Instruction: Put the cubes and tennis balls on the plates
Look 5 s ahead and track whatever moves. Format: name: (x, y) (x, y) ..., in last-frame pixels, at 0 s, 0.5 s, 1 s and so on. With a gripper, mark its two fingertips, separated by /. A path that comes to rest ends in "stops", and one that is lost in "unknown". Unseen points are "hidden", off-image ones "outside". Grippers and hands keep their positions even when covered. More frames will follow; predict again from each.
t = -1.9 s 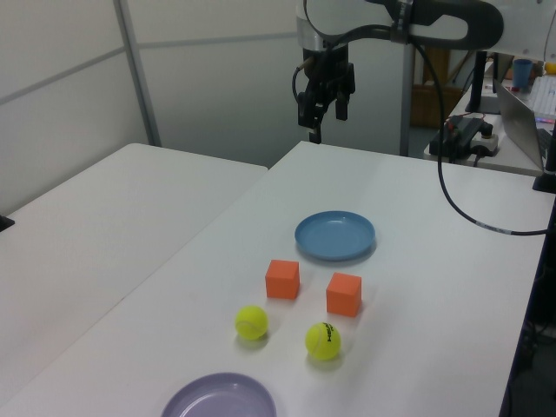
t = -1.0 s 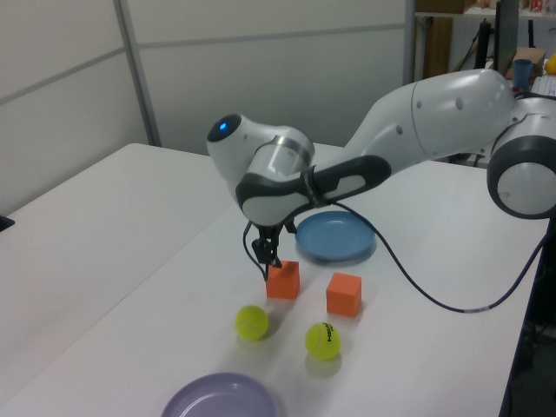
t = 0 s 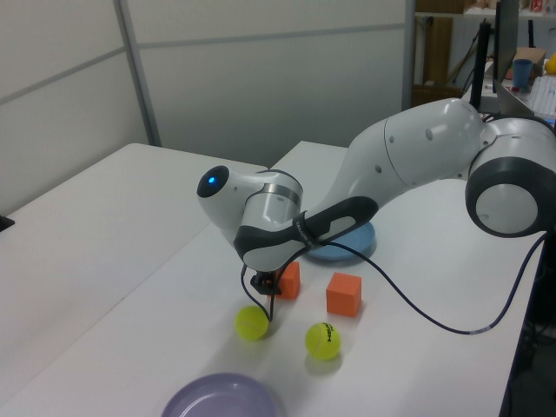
orange cube: (283, 280) (278, 263) (329, 204) (338, 216) (333, 225) (331, 229) hidden (331, 229) stops
plain yellow tennis ball: (251, 322) (251, 322) (251, 322) (251, 322) (251, 322) (251, 322) (251, 322) (251, 322) (251, 323) (251, 324) (236, 308)
gripper: (286, 265)/(278, 294) (281, 254)/(272, 277) (331, 195)/(320, 215) (342, 206)/(332, 227) (331, 200)/(316, 228) (270, 221)/(255, 252) (249, 274)/(238, 312) (260, 299)/(252, 340) (257, 304)/(252, 345) (251, 308)/(247, 339) (237, 299)/(232, 328)

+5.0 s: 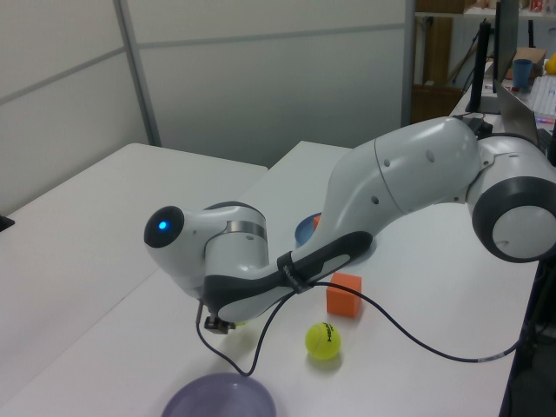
plain yellow tennis ball: (236, 308) (205, 363) (211, 399) (224, 397) (230, 396) (238, 393) (241, 391) (241, 391) (241, 390) (241, 390) hidden
yellow tennis ball with black logo: (322, 341) (322, 341) (322, 341) (322, 341) (322, 341) (322, 341) (322, 341) (313, 337) (239, 333) (197, 365) hidden
gripper: (237, 299)/(232, 328) (203, 345)/(198, 379) (203, 366)/(196, 415) (229, 309)/(222, 358) (311, 277)/(316, 321) (327, 304)/(337, 347) (322, 317)/(332, 360) (321, 321)/(328, 352) (244, 314)/(245, 346) (207, 351)/(206, 387) (234, 389)/outside

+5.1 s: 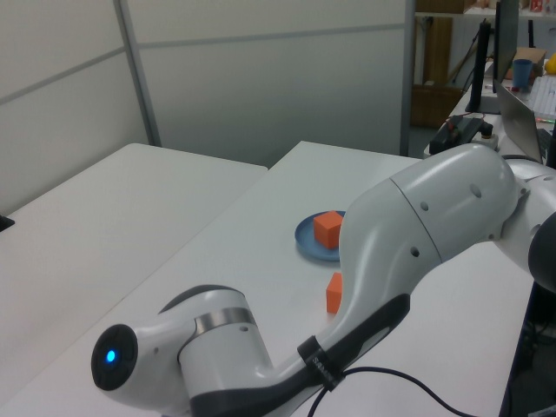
orange cube: (344, 295) (344, 295) (344, 295) (344, 294) (344, 292) (340, 275) (323, 236) (321, 219) (322, 222) (316, 231) (300, 225)
gripper: (245, 383)/outside (249, 350)/(245, 406) (295, 259)/(289, 303) (342, 256)/(339, 295) (356, 266)/(355, 304) (354, 266)/(353, 294) (337, 221)/(332, 245) (339, 211)/(333, 233) (339, 212)/(333, 235) (332, 223)/(326, 245) (321, 224)/(314, 245)

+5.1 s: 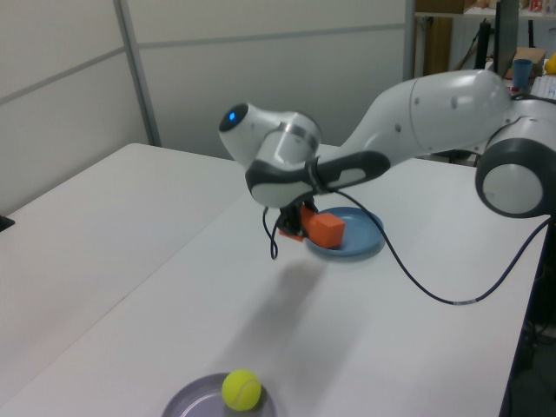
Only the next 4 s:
orange cube: (296, 223) (322, 199) (349, 196) (356, 212) (359, 222) stops
gripper: (314, 216)/(306, 237) (339, 178)/(328, 199) (369, 194)/(360, 214) (368, 192)/(357, 220) (348, 164)/(331, 193) (299, 158)/(276, 185) (330, 166)/(303, 191) (345, 165)/(315, 190) (315, 170)/(286, 193)

